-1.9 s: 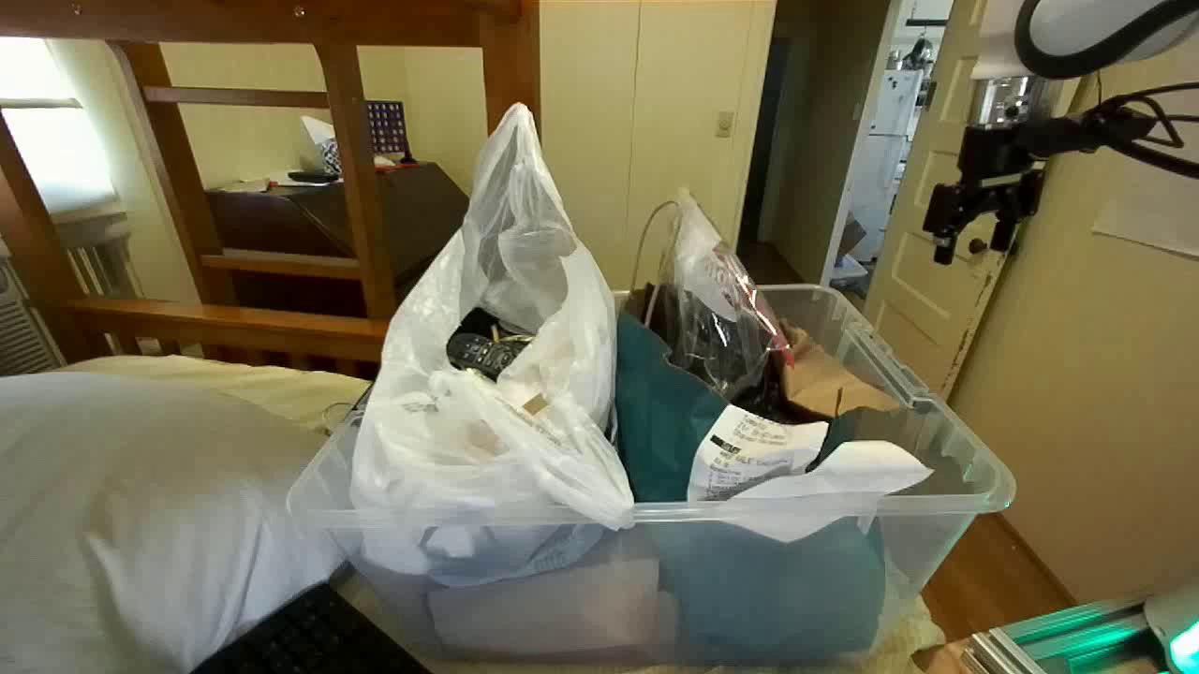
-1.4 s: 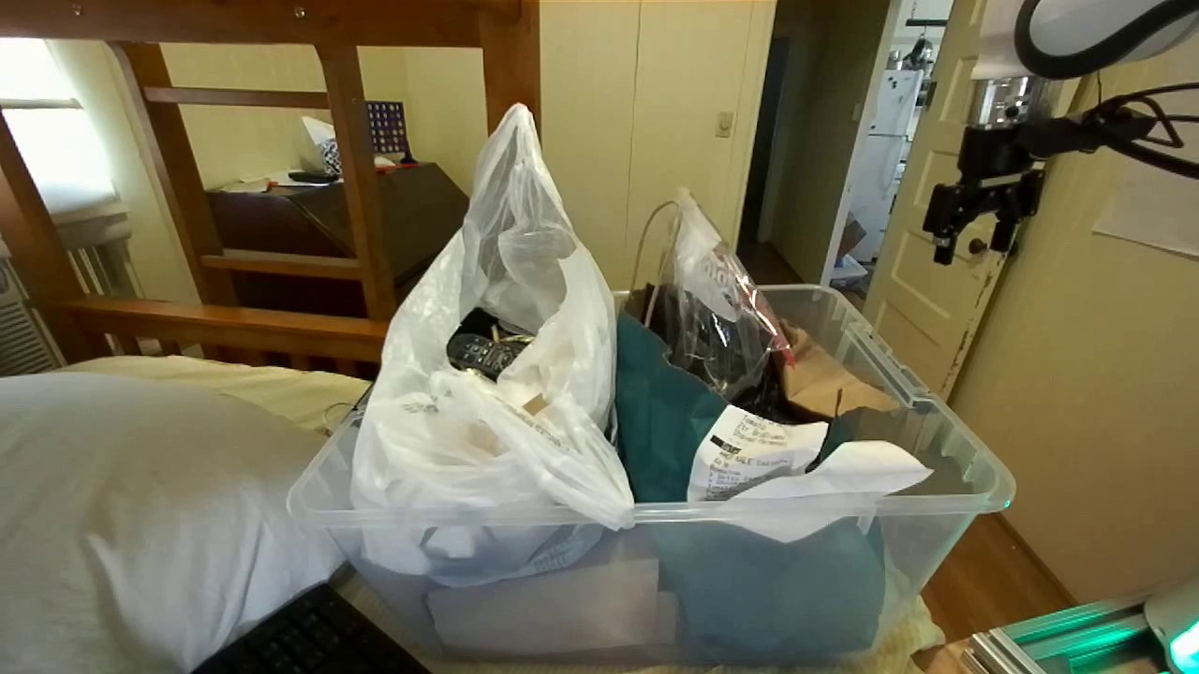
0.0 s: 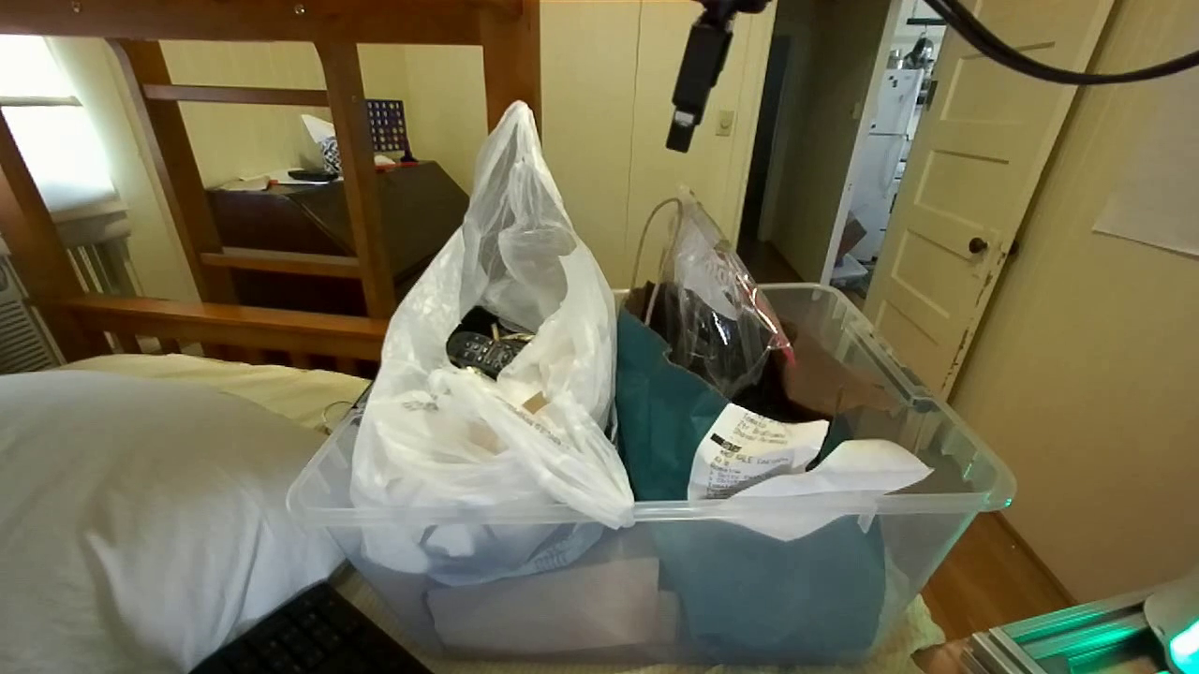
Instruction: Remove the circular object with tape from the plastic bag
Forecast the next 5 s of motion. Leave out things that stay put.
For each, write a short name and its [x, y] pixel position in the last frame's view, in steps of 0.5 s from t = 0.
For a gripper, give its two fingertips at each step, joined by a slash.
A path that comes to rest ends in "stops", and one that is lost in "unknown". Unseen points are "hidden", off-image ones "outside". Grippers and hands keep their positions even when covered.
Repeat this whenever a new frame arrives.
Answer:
gripper: [693, 123]/[679, 149] [635, 122]/[623, 146] [585, 138]/[590, 166] [519, 206]/[528, 241] [486, 241]/[491, 280] [490, 270]/[494, 309] [529, 313]/[534, 348] [546, 306]/[551, 339] [542, 306]/[547, 338] [505, 311]/[518, 343] [499, 329]/[516, 358]

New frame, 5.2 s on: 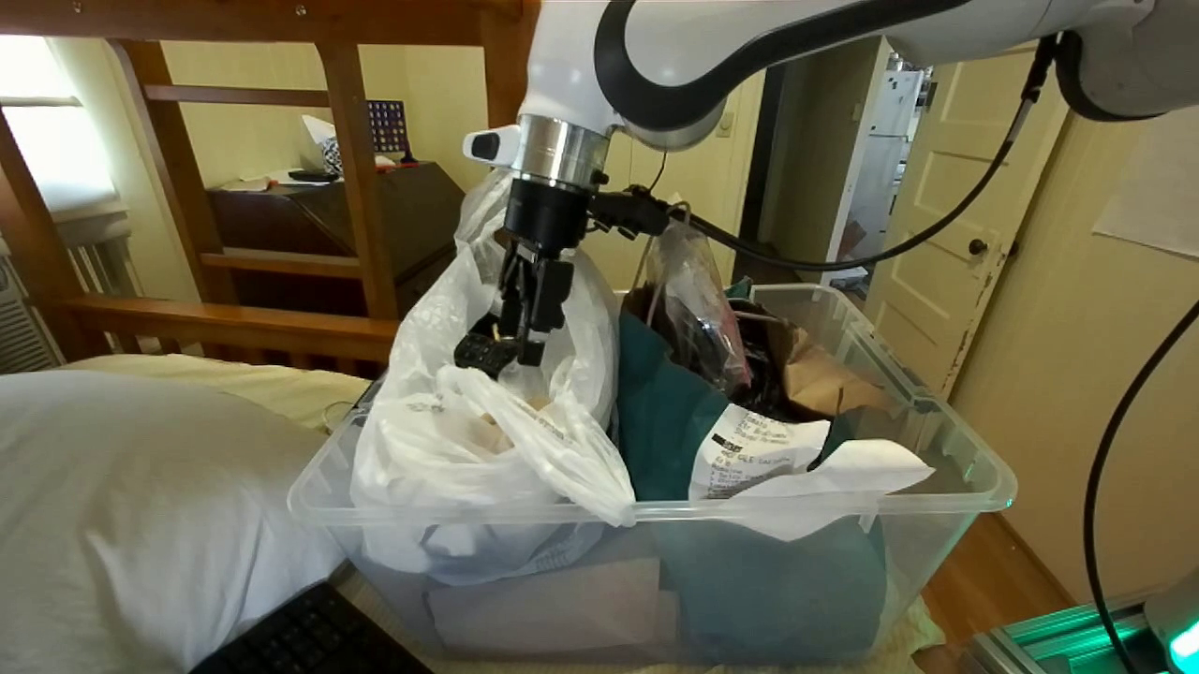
gripper: [509, 336]/[528, 364] [530, 337]/[544, 366] [528, 326]/[533, 357] [528, 316]/[529, 348] [548, 300]/[544, 335] [569, 281]/[561, 318] [568, 273]/[559, 310] [550, 250]/[541, 290] [551, 219]/[543, 263] [565, 200]/[560, 246] [564, 198]/[559, 245]

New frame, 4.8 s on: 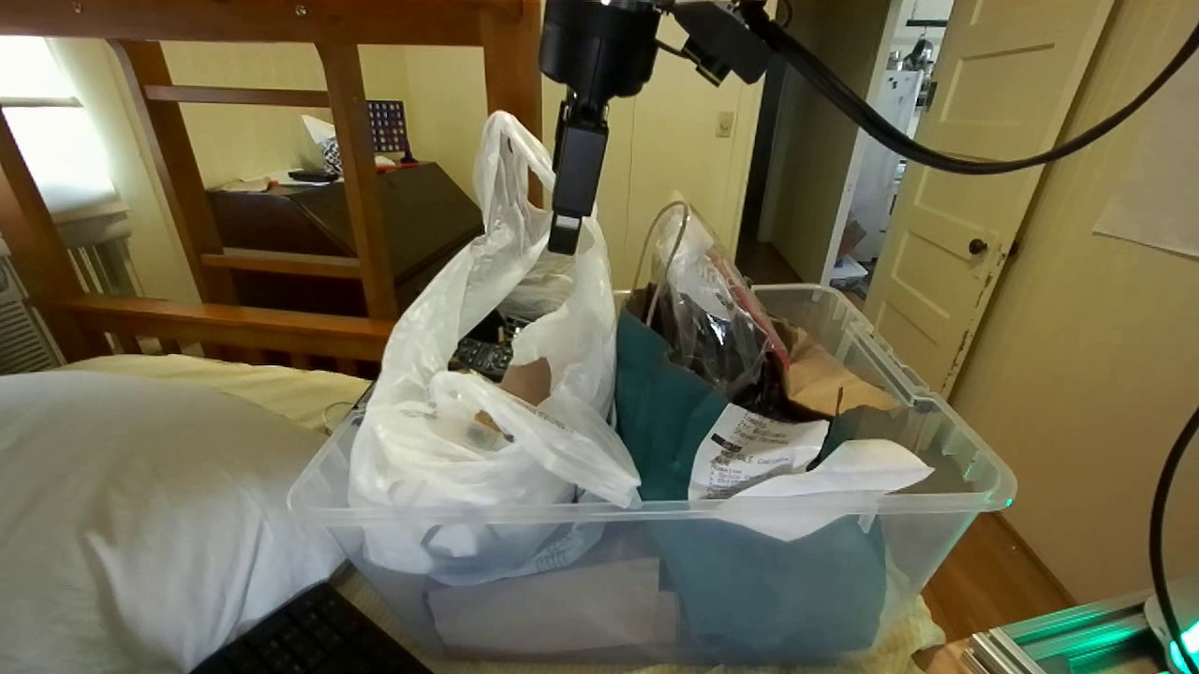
gripper: [564, 200]/[560, 247] [565, 192]/[560, 240] [565, 190]/[559, 238] [564, 189]/[559, 238] [564, 189]/[559, 238] [575, 197]/[568, 244] [542, 202]/[512, 247] [527, 204]/[493, 251] [527, 205]/[493, 251] [532, 226]/[495, 269] [541, 262]/[503, 304]

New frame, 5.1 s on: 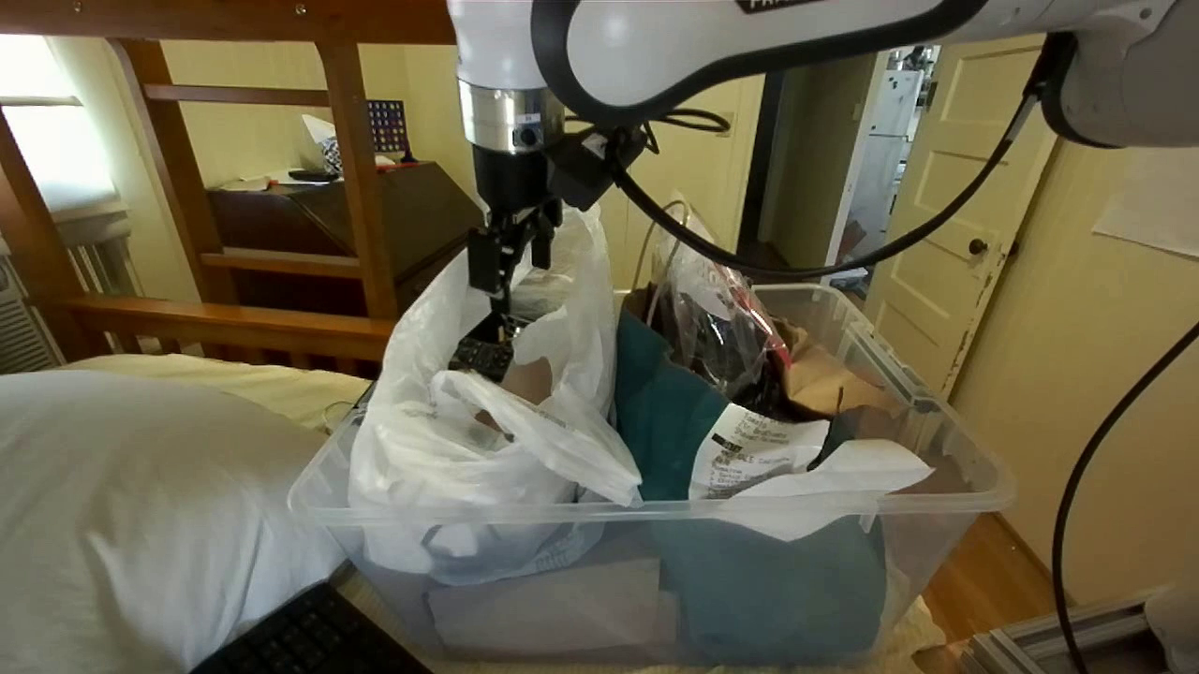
round spool of gold ribbon tape: [517, 331] [517, 331] [517, 331] [517, 331] [517, 331] [517, 330] [508, 316] [483, 277] [446, 253] [449, 178] [495, 62]
white plastic bag: [493, 388] [493, 391] [493, 391] [493, 391] [493, 391] [493, 391] [491, 386] [485, 375] [482, 369] [480, 361] [485, 359]
gripper: [541, 266]/[503, 307] [524, 295]/[492, 326] [515, 317]/[499, 331] [529, 312]/[501, 338] [531, 319]/[504, 345] [520, 334]/[506, 348] [503, 324]/[495, 331] [461, 272]/[452, 277] [434, 267]/[424, 269] [437, 188]/[428, 188] [487, 84]/[488, 82]

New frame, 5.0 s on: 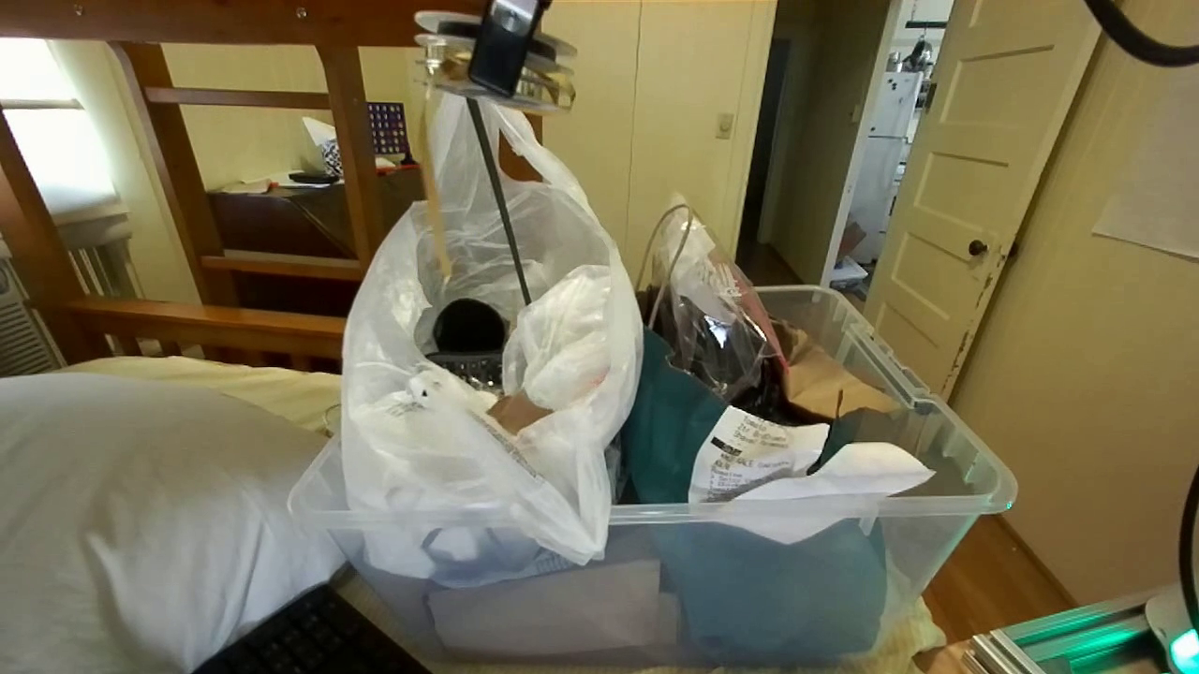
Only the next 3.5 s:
round spool of gold ribbon tape: [495, 62] [502, 49] [509, 37] [542, 100] [592, 215] [624, 286] [627, 304] [624, 301]
gripper: [487, 84]/[488, 82] [520, 7]/[530, 7] [509, 8]/[517, 12] [539, 116]/[541, 118] [577, 223]/[575, 228] [629, 318]/[625, 326] [606, 283]/[589, 305] [728, 136]/[696, 157]

